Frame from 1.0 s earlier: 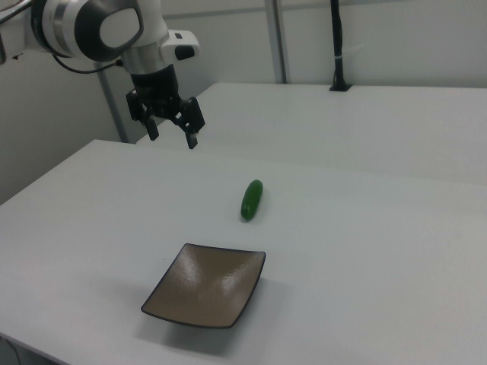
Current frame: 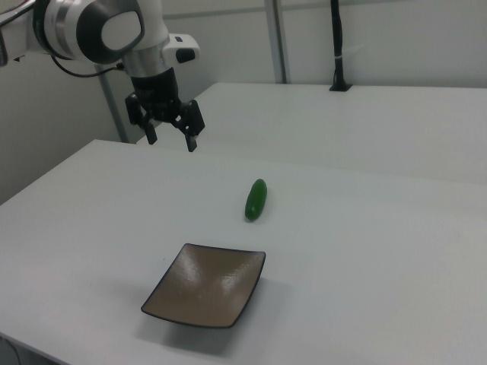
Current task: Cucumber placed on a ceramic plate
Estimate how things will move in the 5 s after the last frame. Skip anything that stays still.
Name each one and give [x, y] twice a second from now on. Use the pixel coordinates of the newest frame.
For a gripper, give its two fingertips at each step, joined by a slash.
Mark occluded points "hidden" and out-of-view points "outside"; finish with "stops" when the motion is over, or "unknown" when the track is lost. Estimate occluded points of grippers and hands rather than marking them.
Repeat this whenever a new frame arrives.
green cucumber: [256, 200] [256, 200] [256, 200] [256, 200] [256, 200] [256, 199] [255, 199] [254, 196] [242, 165] [221, 155] [190, 169]
gripper: [192, 149]/[156, 142] [203, 159]/[165, 155] [236, 147]/[201, 145] [257, 163]/[226, 160] [267, 182]/[238, 179] [269, 198]/[242, 196] [267, 203]/[248, 202] [265, 201]/[252, 200] [258, 168]/[245, 167] [231, 152]/[217, 151] [201, 174]/[185, 172]

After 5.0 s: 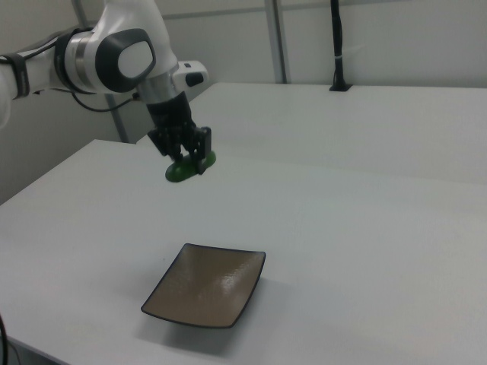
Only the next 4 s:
green cucumber: [190, 167] [188, 215] [185, 261] [198, 276] [211, 290] [214, 295] [212, 294] stops
gripper: [202, 172]/[186, 171] [188, 231]/[171, 229] [197, 266]/[180, 263] [200, 287]/[183, 284] [207, 285]/[180, 280] [206, 227]/[171, 221] [168, 157]/[139, 149] [180, 154]/[150, 145] [196, 145]/[164, 139]

